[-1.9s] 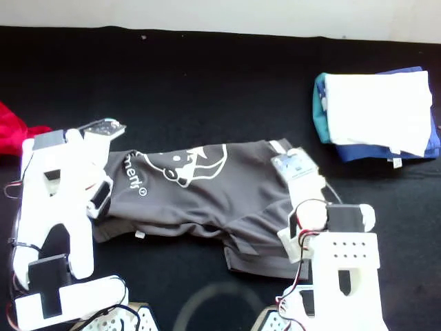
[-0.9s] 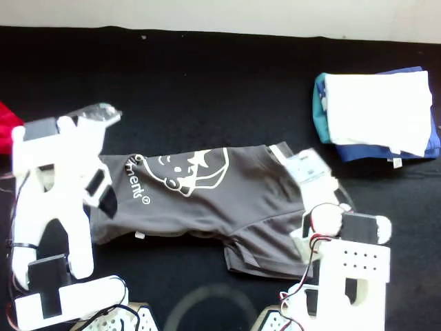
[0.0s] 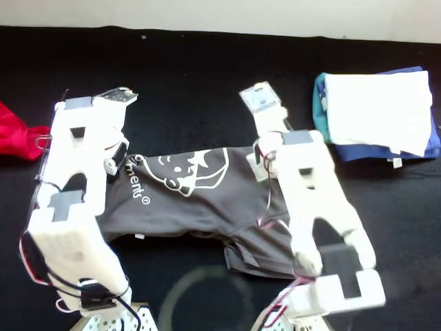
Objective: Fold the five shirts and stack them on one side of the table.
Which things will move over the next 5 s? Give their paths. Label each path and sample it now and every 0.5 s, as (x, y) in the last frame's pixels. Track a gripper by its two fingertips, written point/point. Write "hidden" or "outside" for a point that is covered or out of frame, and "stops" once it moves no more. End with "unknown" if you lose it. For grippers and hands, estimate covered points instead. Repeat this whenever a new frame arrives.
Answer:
gray printed T-shirt: (212, 204) (213, 195) (213, 184) (213, 184) (213, 184) (213, 184) (212, 185) (210, 185) (207, 184) stops
left gripper: (116, 177)/(105, 172) (117, 161)/(112, 160) (116, 146)/(110, 144) (117, 142)/(106, 141) (121, 165)/(112, 162) (116, 196)/(109, 193) (119, 208)/(113, 205) (116, 203)/(110, 201) (111, 195)/(105, 193) (103, 189)/(97, 187) (107, 205)/(84, 201)
right gripper: (263, 179)/(278, 174) (274, 160)/(280, 159) (276, 148)/(283, 146) (266, 166)/(281, 162) (254, 210)/(269, 203) (247, 230)/(259, 223) (243, 239)/(250, 235) (239, 246)/(245, 242) (234, 251)/(241, 247) (245, 239)/(251, 234) (249, 236)/(255, 232)

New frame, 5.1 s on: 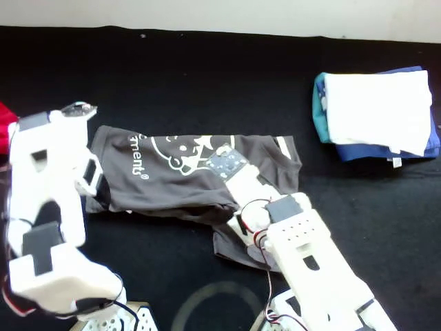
left gripper: (108, 209)/(81, 205) (109, 213)/(100, 213) (104, 205)/(97, 204) (99, 197)/(92, 195) (94, 200)/(87, 198) (95, 201)/(76, 199) (101, 214)/(89, 210) (100, 209)/(92, 206) (100, 207)/(93, 205) (100, 211)/(94, 209) (82, 217)/(76, 214)
right gripper: (249, 236)/(256, 232) (260, 227)/(266, 224) (260, 227)/(267, 223) (257, 230)/(264, 227) (249, 239)/(256, 235) (246, 237)/(260, 228) (228, 256)/(243, 246) (232, 257)/(245, 248) (236, 257)/(246, 250) (241, 256)/(249, 251) (248, 252)/(254, 248)

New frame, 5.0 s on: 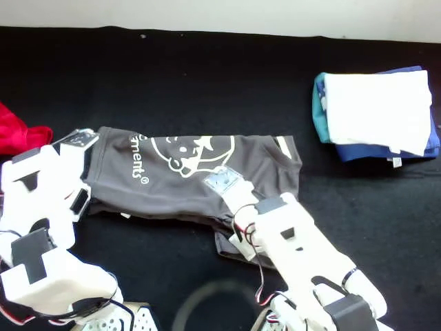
gray printed T-shirt: (203, 185) (203, 185) (203, 186) (202, 186) (202, 186) (202, 186) (201, 186) (196, 179) (190, 173) stops
left gripper: (82, 217)/(76, 214) (91, 209)/(84, 206) (99, 203)/(91, 200) (103, 203)/(93, 200) (101, 196)/(90, 194) (101, 194)/(89, 192) (101, 194)/(89, 192) (101, 194)/(89, 192) (101, 194)/(89, 192) (101, 194)/(89, 192) (94, 196)/(84, 193)
right gripper: (248, 252)/(254, 248) (247, 247)/(259, 241) (243, 245)/(260, 236) (229, 251)/(243, 241) (231, 258)/(245, 249) (245, 263)/(256, 255) (258, 258)/(265, 253) (267, 228)/(273, 224) (257, 181)/(263, 178) (255, 153)/(263, 151) (220, 167)/(231, 162)

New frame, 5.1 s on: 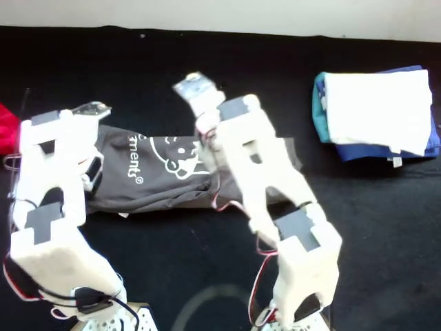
gray printed T-shirt: (189, 171) (189, 171) (189, 171) (189, 171) (183, 171) (172, 172) (136, 177) (167, 170) (182, 170) (197, 170) (197, 167)
left gripper: (92, 196)/(83, 193) (56, 197)/(47, 195) (82, 189)/(62, 189) (103, 183)/(76, 184) (96, 182)/(77, 183) (79, 181)/(72, 181) (50, 179)/(43, 179) (126, 155)/(120, 153) (181, 157)/(175, 154) (235, 159)/(230, 156) (222, 147)/(216, 145)
right gripper: (212, 172)/(223, 166) (187, 199)/(195, 193) (207, 182)/(219, 175) (246, 175)/(261, 169) (271, 181)/(287, 177) (284, 185)/(299, 183) (288, 215)/(303, 213) (310, 249)/(322, 249) (311, 252)/(323, 252) stops

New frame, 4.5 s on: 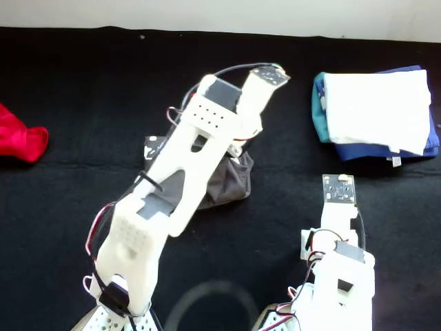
left gripper: (235, 159)/(230, 156) (222, 147)/(216, 145) (216, 152)/(208, 148) (223, 178)/(214, 174) (245, 194)/(239, 190) (240, 191)/(229, 186) (246, 191)/(236, 185) (192, 164)/(181, 160) (158, 156)/(147, 153) (156, 162)/(147, 160) (149, 161)/(142, 160)
right gripper: (313, 254)/(324, 254) (313, 254)/(324, 254) (313, 254)/(324, 254) (313, 254)/(324, 254) (313, 254)/(324, 254) (313, 254)/(324, 254) (313, 254)/(324, 254) (292, 226)/(308, 224) (255, 199)/(274, 193) (236, 193)/(250, 189) (243, 197)/(251, 194)

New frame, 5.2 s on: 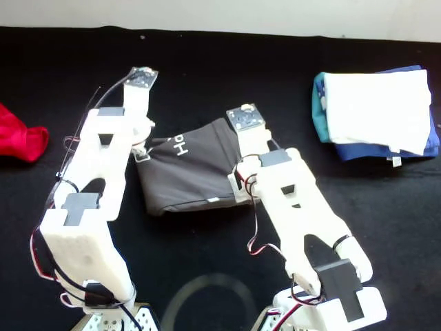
left gripper: (145, 159)/(139, 159) (139, 152)/(130, 150) (144, 154)/(137, 152) (148, 155)/(140, 154) (150, 157)/(138, 155) (157, 166)/(146, 164) (158, 185)/(147, 182) (159, 204)/(148, 201) (161, 216)/(150, 212) (164, 213)/(152, 210) (162, 215)/(154, 214)
right gripper: (245, 197)/(252, 194) (232, 161)/(249, 157) (235, 153)/(246, 150) (237, 148)/(246, 146) (232, 141)/(249, 137) (226, 146)/(243, 142) (229, 145)/(246, 141) (233, 144)/(249, 140) (235, 145)/(250, 141) (235, 147)/(248, 144) (236, 148)/(245, 145)

